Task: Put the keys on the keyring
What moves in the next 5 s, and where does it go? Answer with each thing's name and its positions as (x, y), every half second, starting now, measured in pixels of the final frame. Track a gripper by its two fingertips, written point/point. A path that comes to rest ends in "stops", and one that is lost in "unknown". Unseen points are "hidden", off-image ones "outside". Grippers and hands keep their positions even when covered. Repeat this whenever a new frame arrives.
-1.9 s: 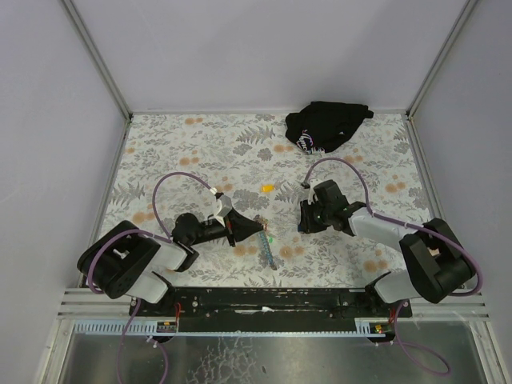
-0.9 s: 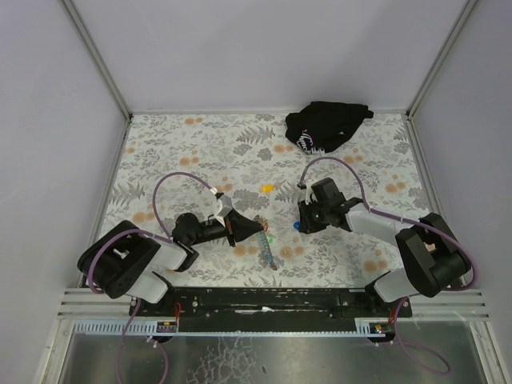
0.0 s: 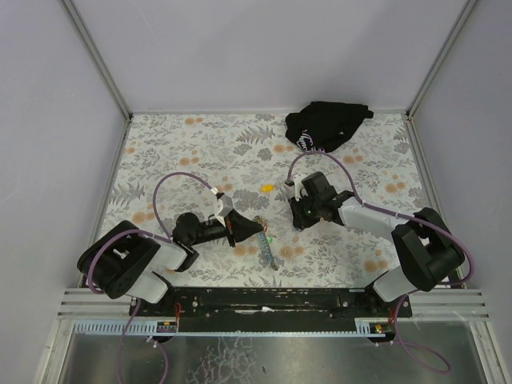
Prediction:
key with blue tag: (298, 226) hidden hidden hidden hidden (277, 228) hidden (278, 228) hidden hidden hidden
robot's right gripper: (294, 225)/(297, 223) (295, 228)/(298, 226) (295, 228)/(298, 227) (298, 228)/(298, 228) (287, 223)/(287, 223) (280, 230)/(280, 230) (288, 214)/(288, 214) (280, 226)/(280, 226) (275, 234)/(275, 234) (273, 237)/(273, 237) (273, 238)/(273, 238)

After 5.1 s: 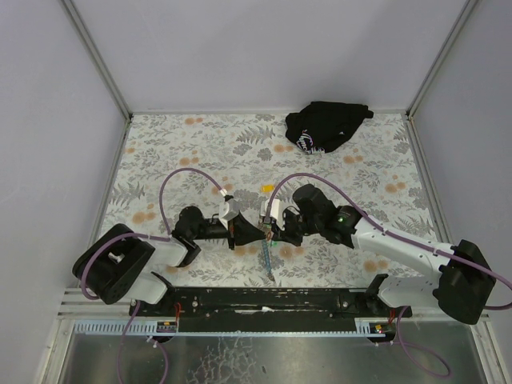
robot's left gripper: (266, 234)/(266, 235) (266, 235)/(266, 235) (267, 235)/(267, 236) (269, 235)/(269, 236) (270, 236)/(270, 236) (270, 237)/(270, 238) (271, 238)/(271, 238) (272, 236)/(272, 236) (272, 229)/(272, 229) (267, 226)/(267, 226) (263, 220)/(263, 220)
robot's right gripper: (273, 238)/(273, 238) (272, 239)/(272, 239) (272, 239)/(272, 239) (273, 239)/(273, 239) (276, 238)/(276, 238) (275, 237)/(275, 237) (273, 239)/(273, 239) (275, 239)/(275, 239) (275, 235)/(275, 235) (271, 232)/(271, 232) (267, 228)/(267, 228)

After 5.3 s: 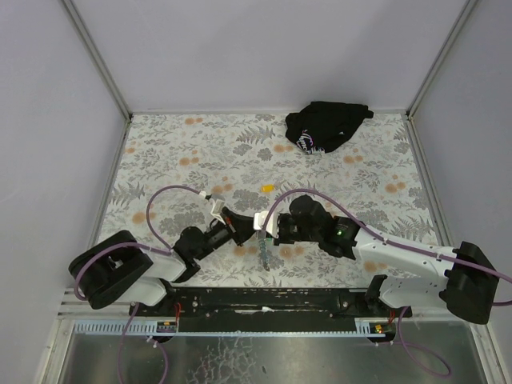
metal keyring holder with blue handle: (263, 244) (271, 247) (275, 246) (275, 247) (275, 247) (273, 246) stops
robot's left gripper: (263, 219)/(263, 219) (257, 213)/(259, 216) (262, 216)/(268, 226) (271, 222)/(274, 228) (273, 230)/(273, 230) (268, 225)/(268, 225) (264, 222)/(264, 222) (260, 220)/(261, 220) (261, 212)/(267, 221) (270, 224)/(273, 231) (271, 227)/(272, 229)
robot's right gripper: (265, 230)/(265, 230) (273, 227)/(273, 227) (275, 224)/(275, 224) (275, 225)/(275, 225) (275, 227)/(275, 227) (274, 227)/(274, 227) (269, 229)/(269, 229) (268, 226)/(268, 226) (275, 226)/(275, 226) stops

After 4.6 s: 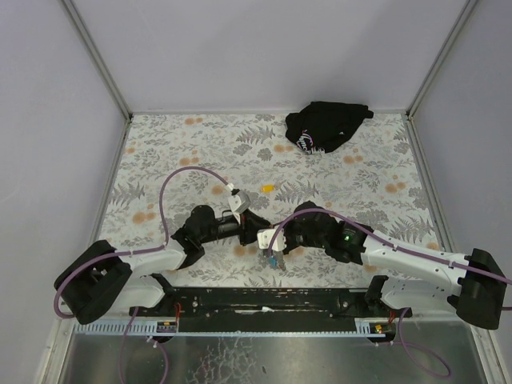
robot's left gripper: (271, 225)/(273, 229) (271, 228)/(272, 229) (269, 226)/(269, 226) (265, 223)/(265, 224) (263, 221)/(263, 221) (259, 215)/(264, 221) (268, 222)/(272, 230) (273, 226)/(274, 229) (272, 225)/(273, 229) (270, 223)/(271, 226) (267, 222)/(270, 229)

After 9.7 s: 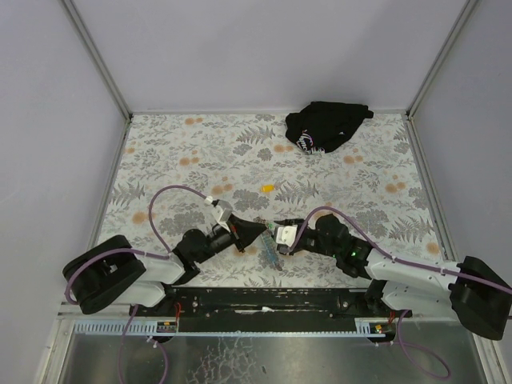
metal keyring holder with blue handle: (270, 245) (269, 245) (269, 245) (272, 246) (271, 246) (271, 245) (271, 244) (271, 245) (275, 247) (272, 250) (262, 254)
robot's left gripper: (266, 225)/(266, 226) (266, 225)/(267, 226) (266, 225)/(266, 225) (262, 223)/(263, 225) (263, 220)/(267, 228) (268, 218)/(271, 230) (271, 223)/(272, 235) (274, 227)/(274, 233) (274, 228)/(274, 229) (269, 226)/(269, 226) (263, 220)/(264, 221)
robot's right gripper: (271, 235)/(274, 222) (270, 237)/(272, 224) (269, 227)/(269, 227) (272, 224)/(272, 224) (275, 225)/(275, 225) (277, 225)/(277, 225) (276, 223)/(276, 223) (276, 224)/(276, 224) (277, 224)/(277, 224) (282, 229)/(282, 229) (284, 237)/(284, 237)

